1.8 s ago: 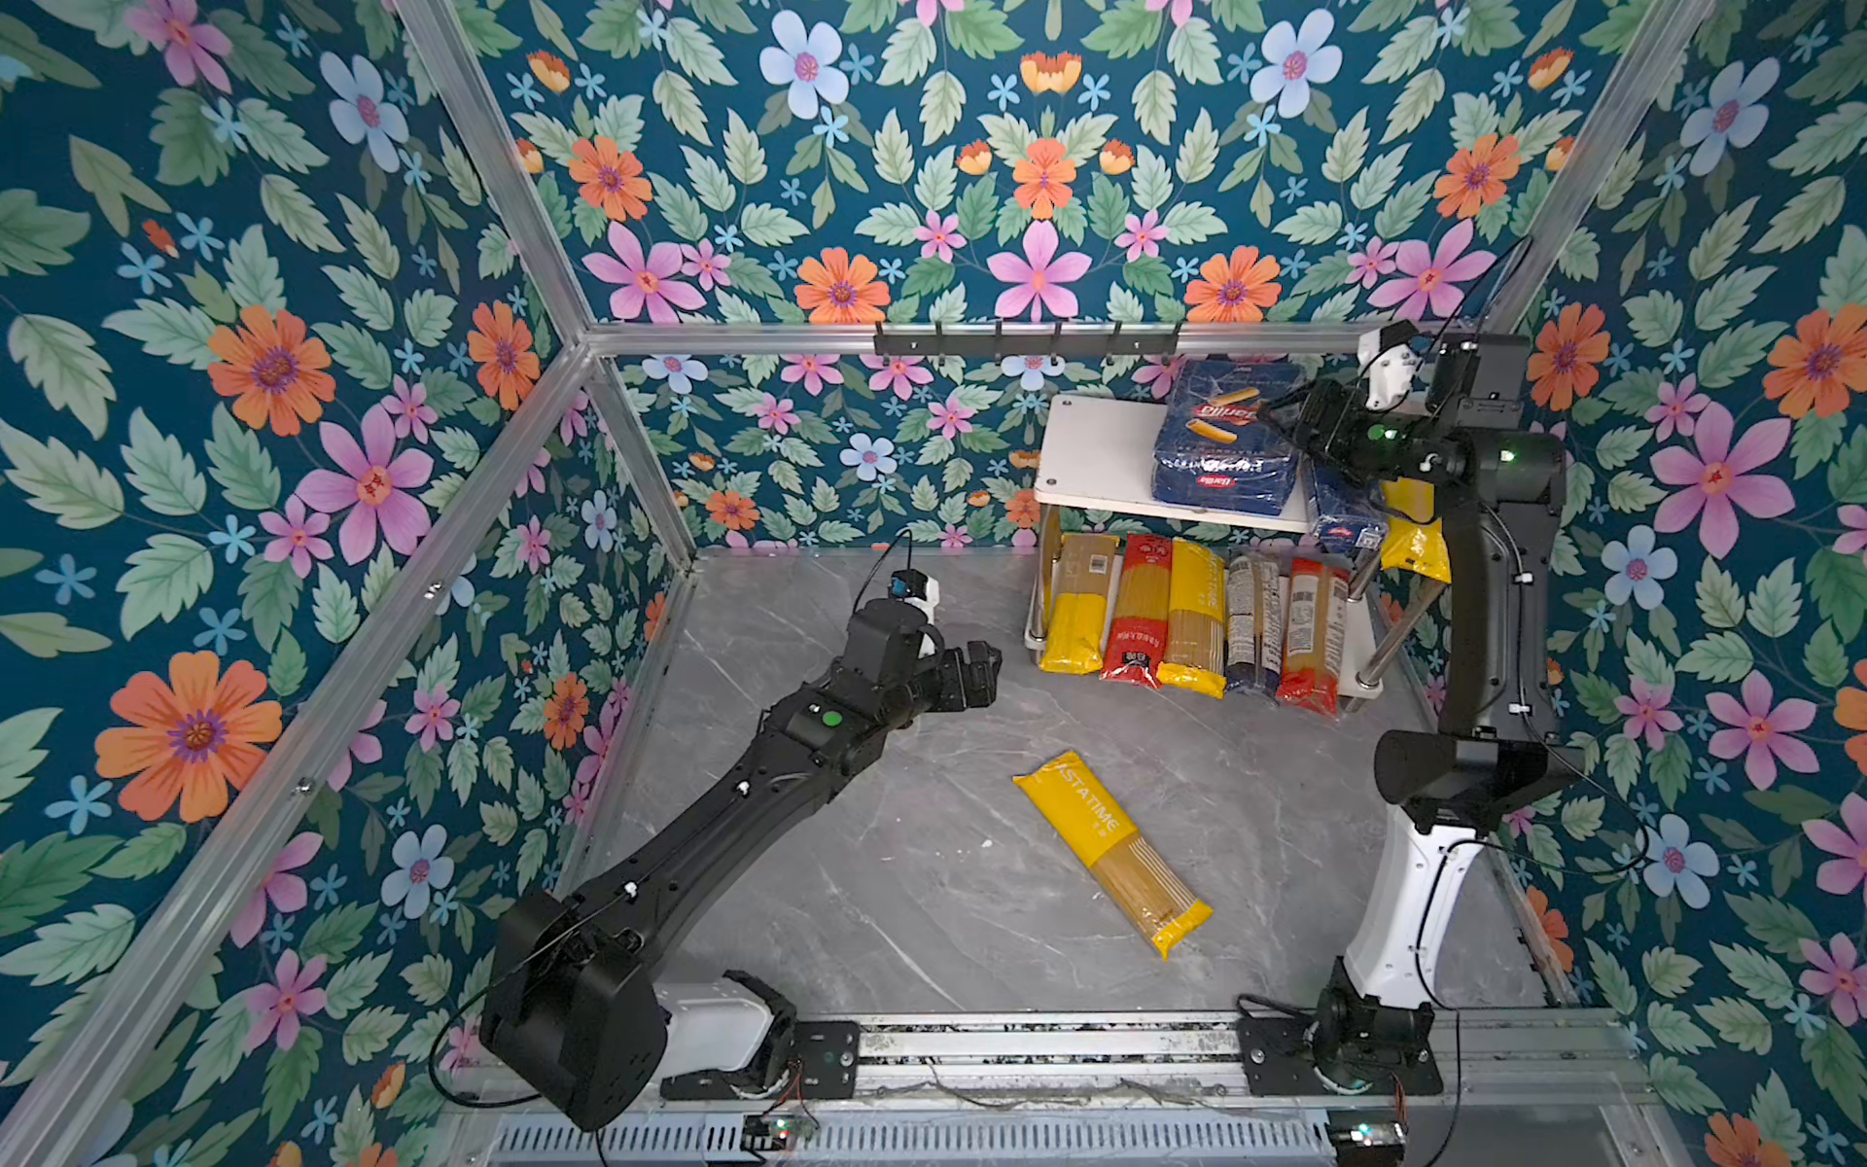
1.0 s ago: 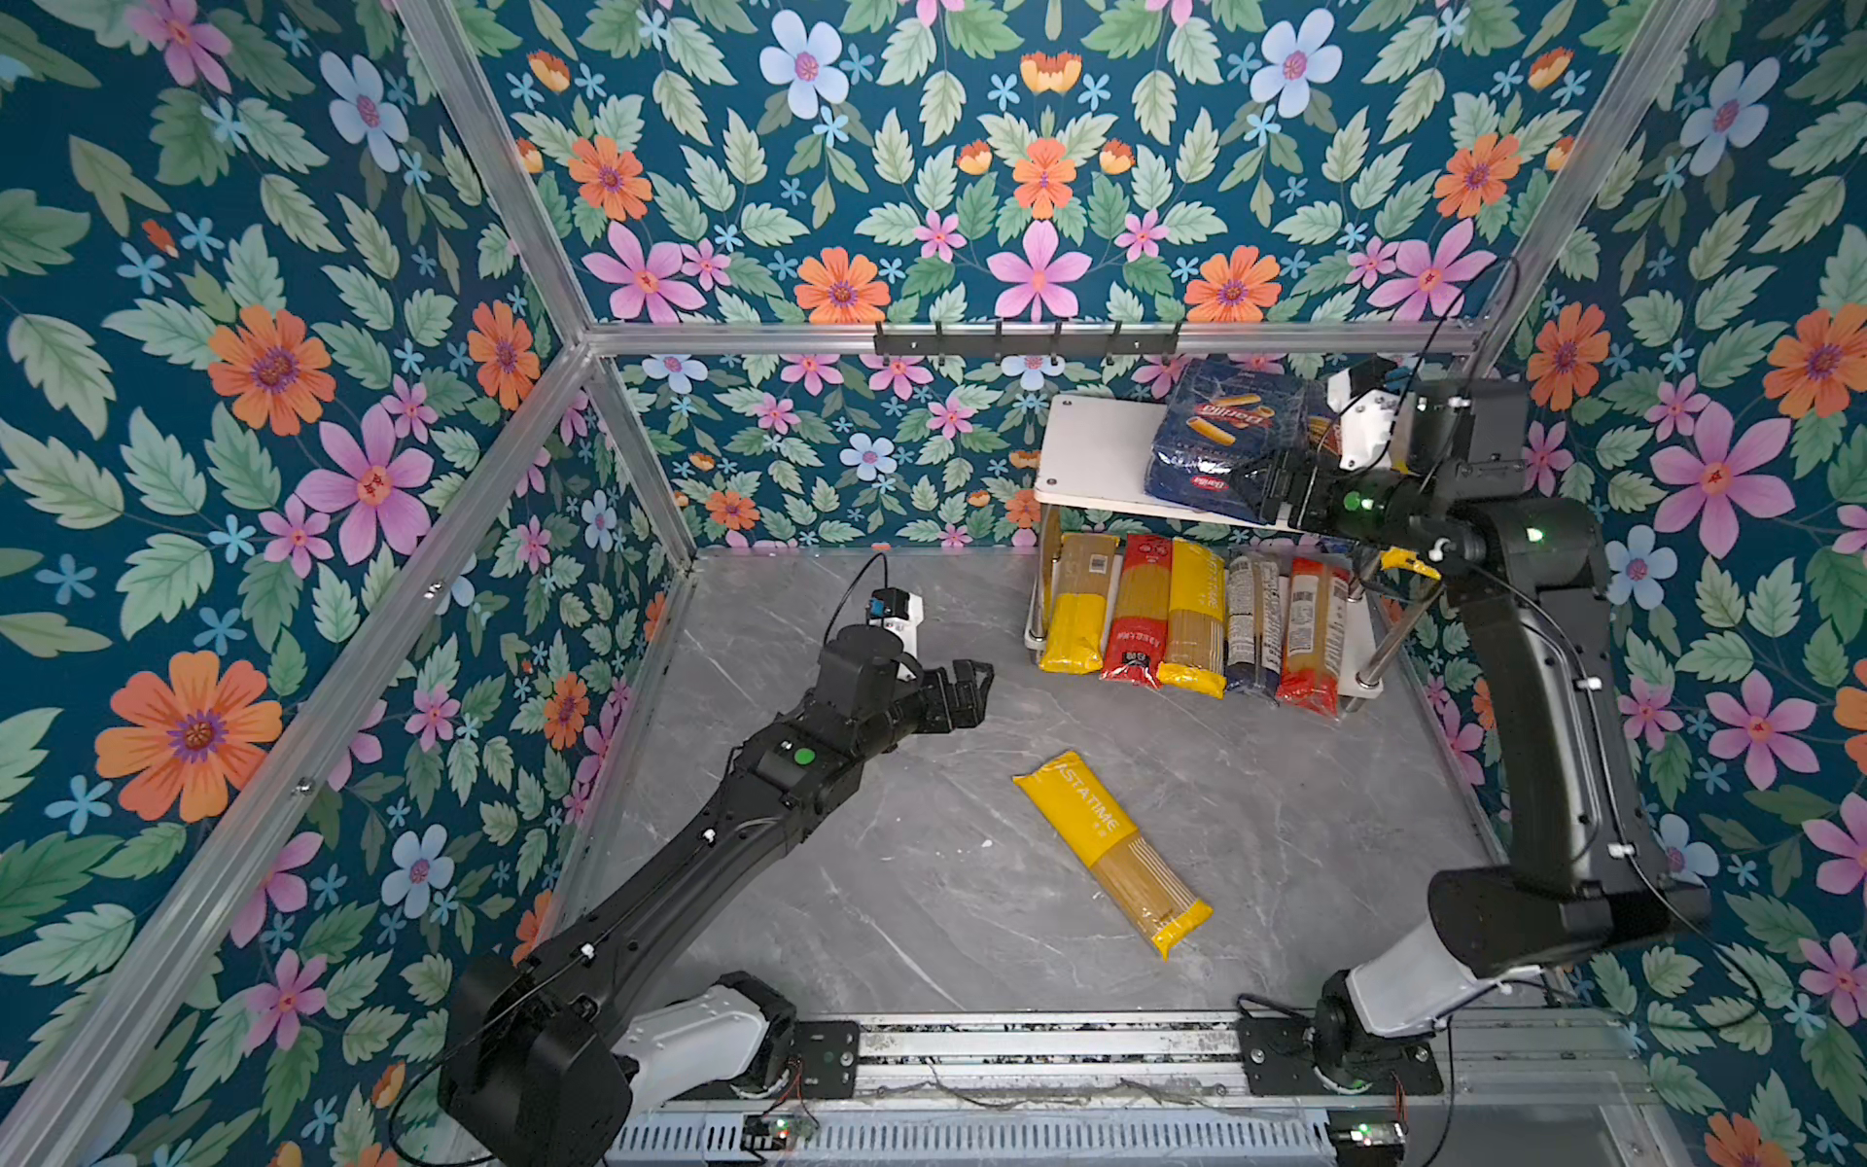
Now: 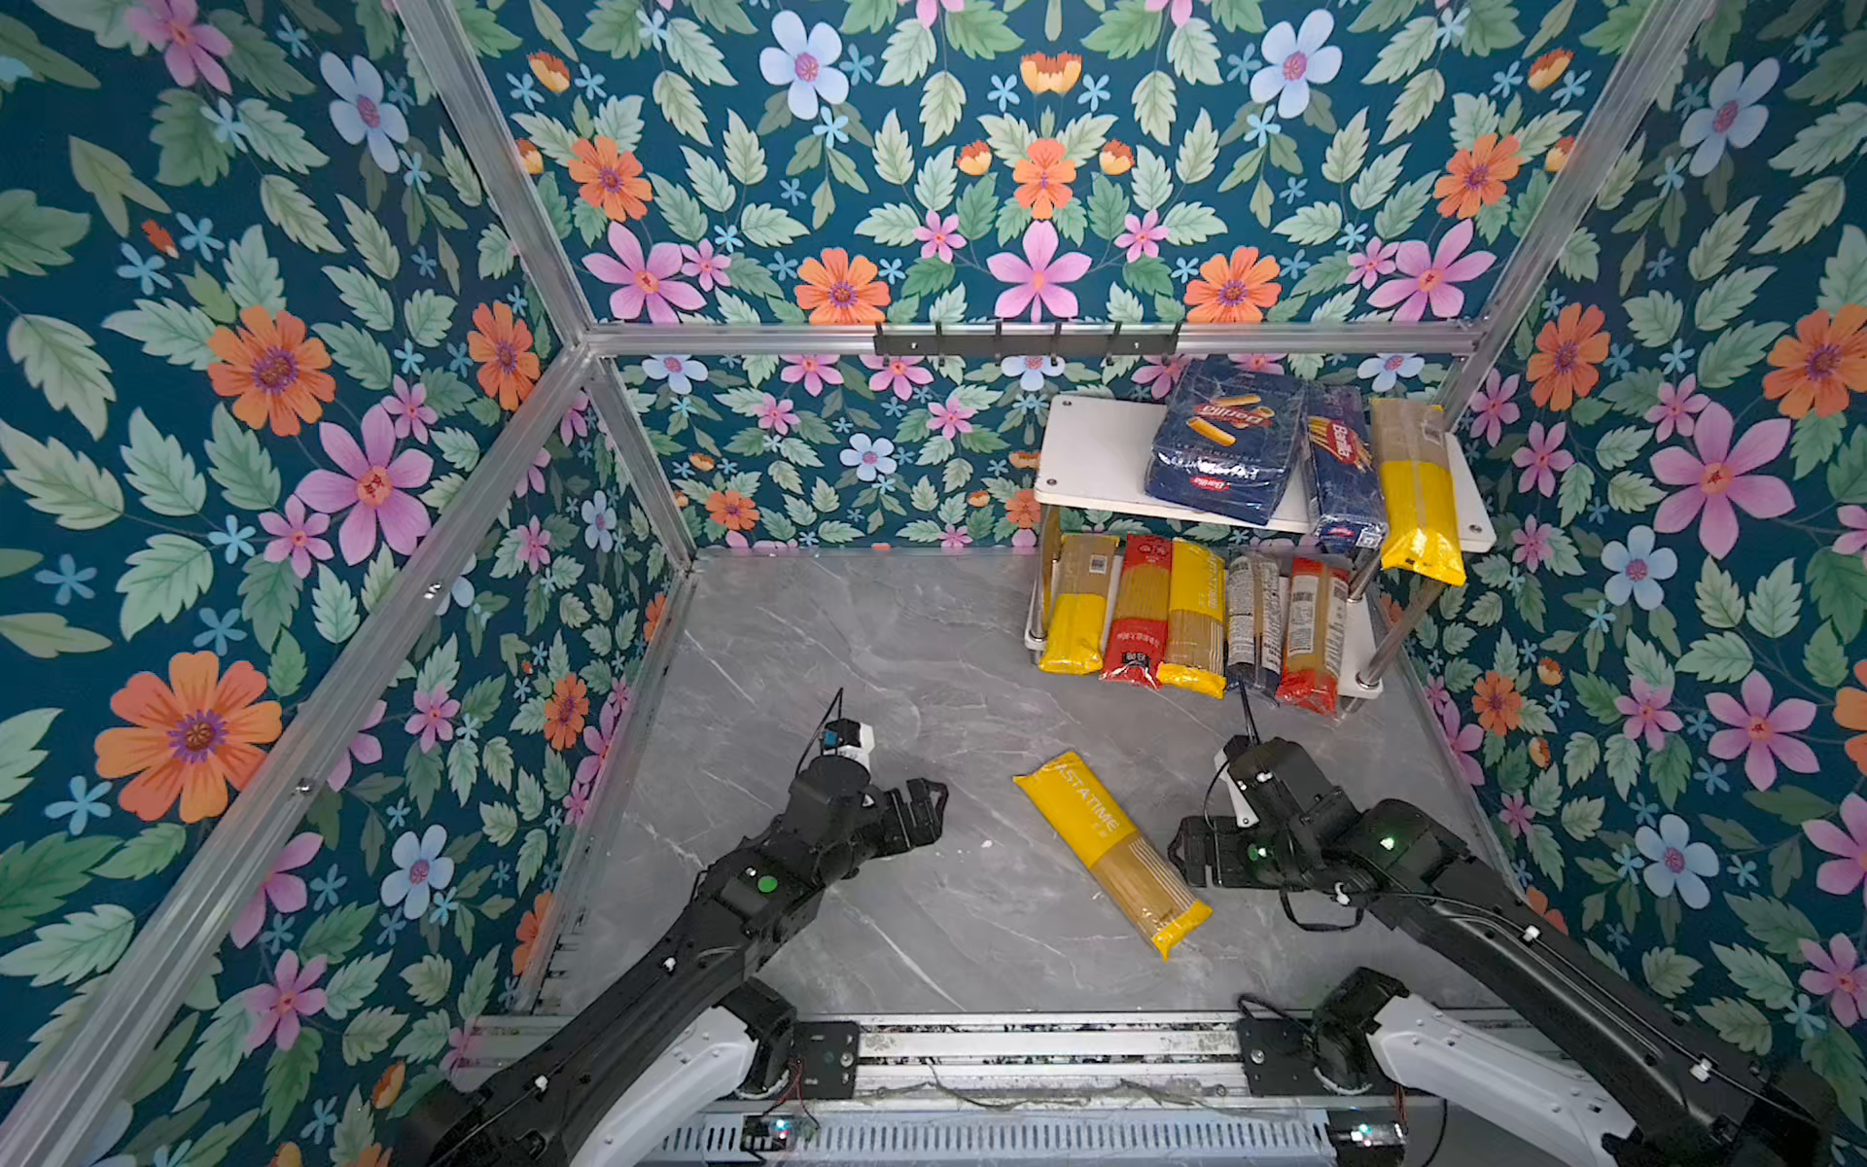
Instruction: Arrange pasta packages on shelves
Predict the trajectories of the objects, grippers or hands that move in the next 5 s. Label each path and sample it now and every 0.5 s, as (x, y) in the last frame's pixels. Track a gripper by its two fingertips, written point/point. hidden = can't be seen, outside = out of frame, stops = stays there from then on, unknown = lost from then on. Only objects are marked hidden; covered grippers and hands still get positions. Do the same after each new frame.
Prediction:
yellow spaghetti pack: (1114, 852) (1114, 852) (1107, 854) (1066, 845) (1036, 836) (1021, 831) (1021, 831) (1021, 831) (1021, 831) (1021, 823) (995, 820)
robot's left gripper: (880, 804)/(944, 791) (871, 814)/(936, 800) (869, 817)/(934, 803) (865, 824)/(930, 810) (862, 833)/(927, 820) (911, 846)/(981, 853) (946, 859)/(1019, 877) (964, 868)/(1038, 887) (968, 875)/(1040, 894) (995, 871)/(1017, 876) (967, 865)/(993, 871)
robot's right gripper: (1171, 854)/(1242, 855) (1152, 883)/(1220, 893) (1132, 896)/(1198, 906) (1055, 902)/(1120, 900) (993, 874)/(1060, 865) (1114, 881)/(1187, 878) (1143, 897)/(1217, 894) (1147, 890)/(1219, 889) (1151, 894)/(1224, 892) (1154, 894)/(1227, 892) (1141, 880)/(1215, 878)

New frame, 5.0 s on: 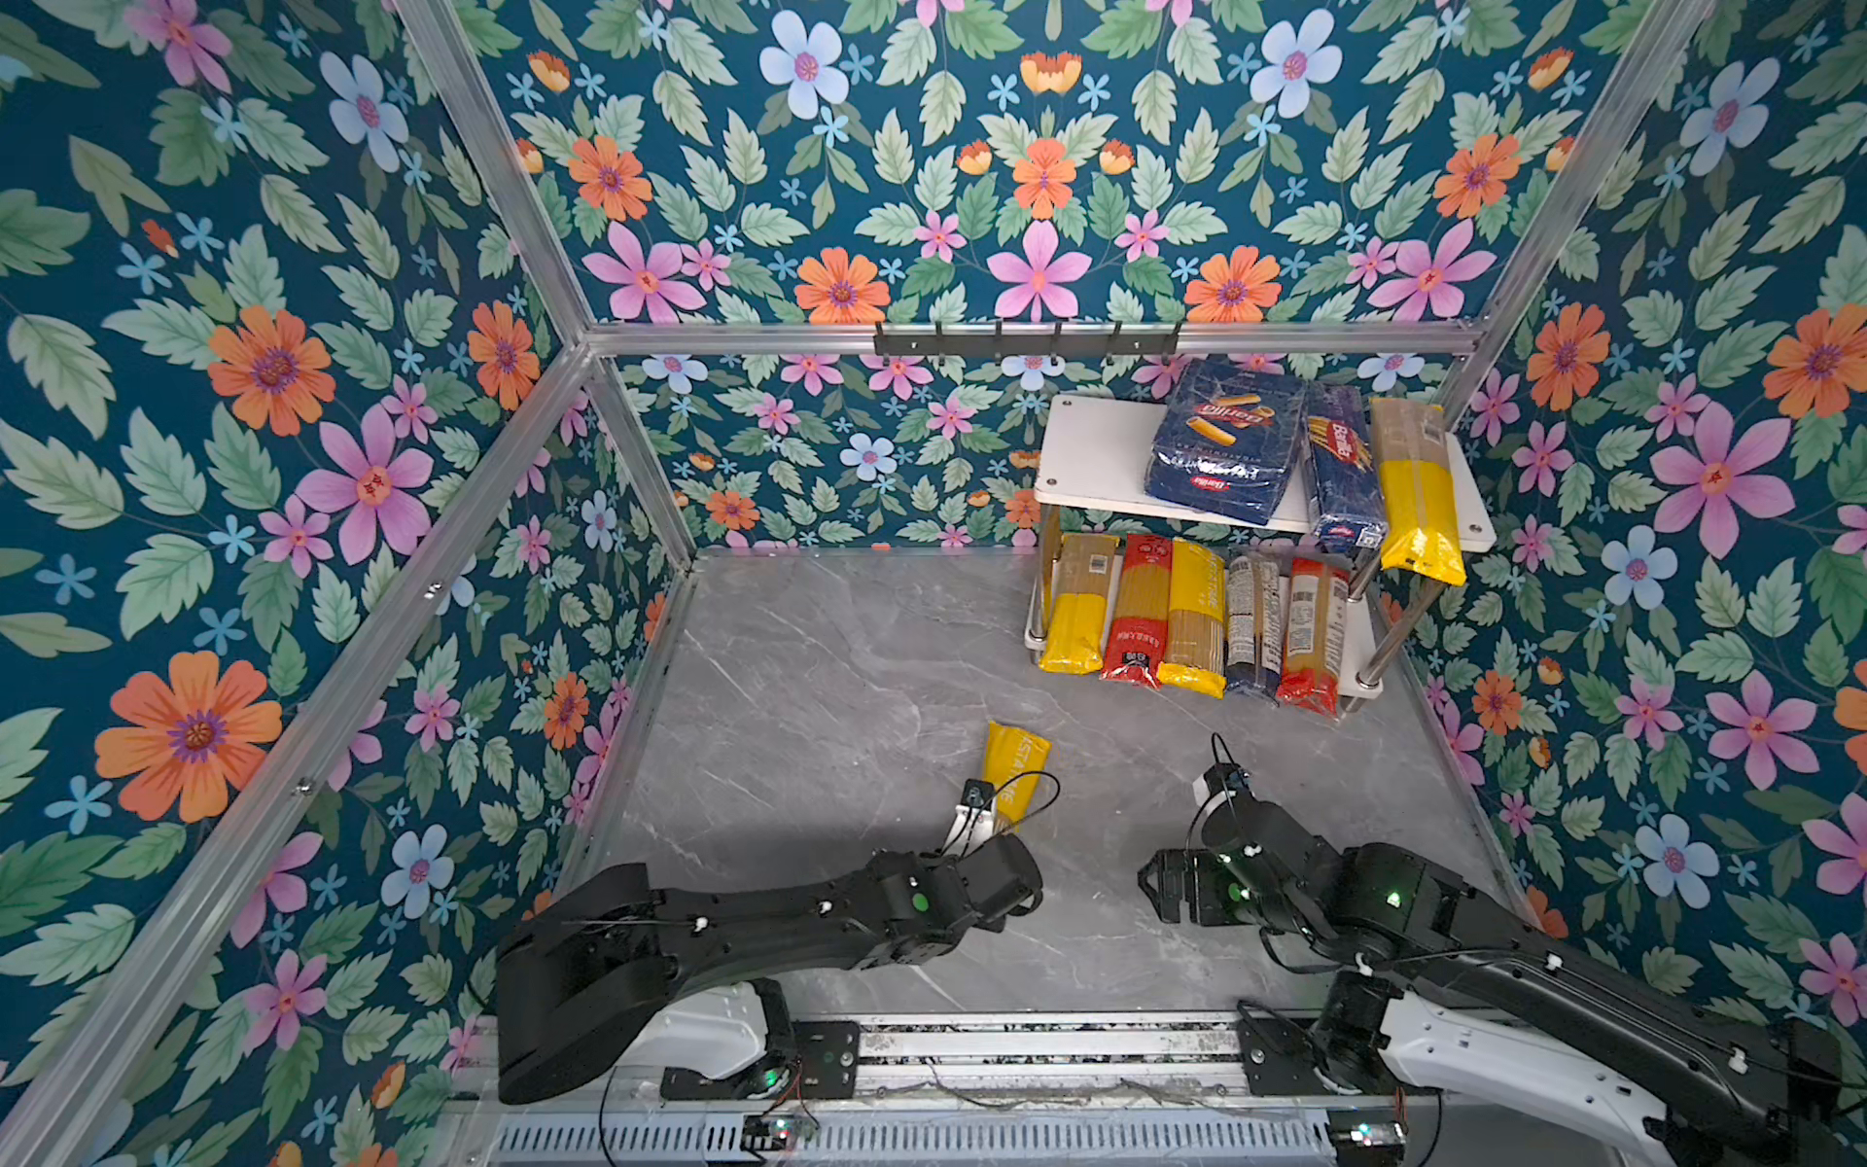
yellow spaghetti pack: (995, 820) (974, 741) (966, 601) (1039, 473) (1079, 394) (1100, 408) (1098, 407) (1096, 415) (1094, 452) stops
robot's left gripper: (967, 865)/(993, 871) (945, 797)/(975, 803) (936, 670)/(968, 675) (1002, 543)/(1034, 550) (1045, 463)/(1076, 468) (1069, 469)/(1098, 473) (1069, 466)/(1097, 467) (1068, 465)/(1106, 466) (1066, 450)/(1116, 451) (1015, 472)/(1103, 479) (888, 696)/(969, 701)
robot's right gripper: (1141, 880)/(1215, 878) (1125, 861)/(1199, 862) (1115, 840)/(1188, 840) (1116, 825)/(1189, 826) (1109, 798)/(1182, 800) (1137, 780)/(1210, 785) (1152, 743)/(1226, 744) (1152, 707)/(1227, 705) (1157, 703)/(1231, 702) (1169, 691)/(1243, 688) (1197, 759)/(1268, 759)

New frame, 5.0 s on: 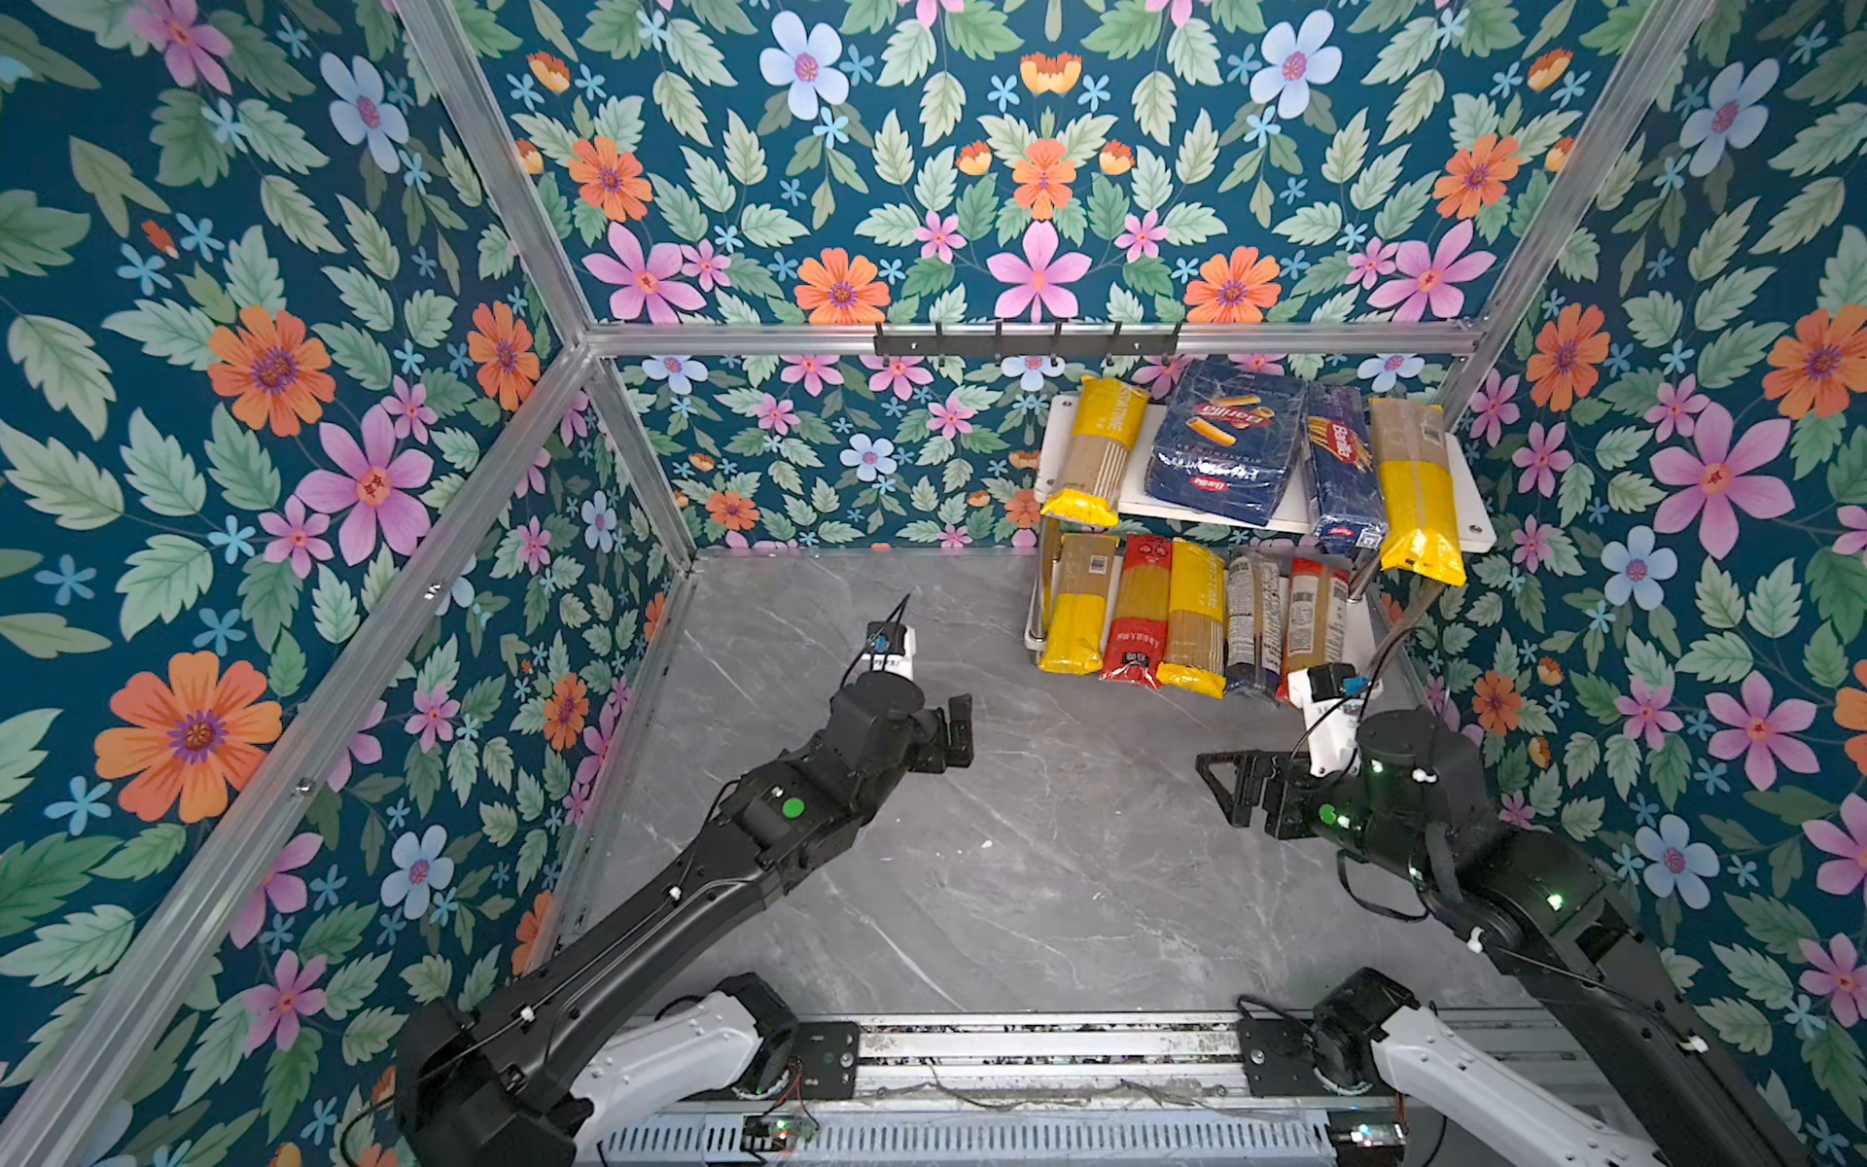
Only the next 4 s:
robot's left gripper: (888, 696)/(969, 701) (818, 751)/(899, 744) (744, 739)/(818, 710) (715, 743)/(789, 718) (707, 729)/(780, 707) (718, 714)/(791, 698) stops
robot's right gripper: (1197, 759)/(1268, 759) (1209, 809)/(1289, 815) (1208, 773)/(1290, 779) (1278, 736)/(1356, 763) (1286, 714)/(1361, 738) (1247, 717)/(1317, 727) stops

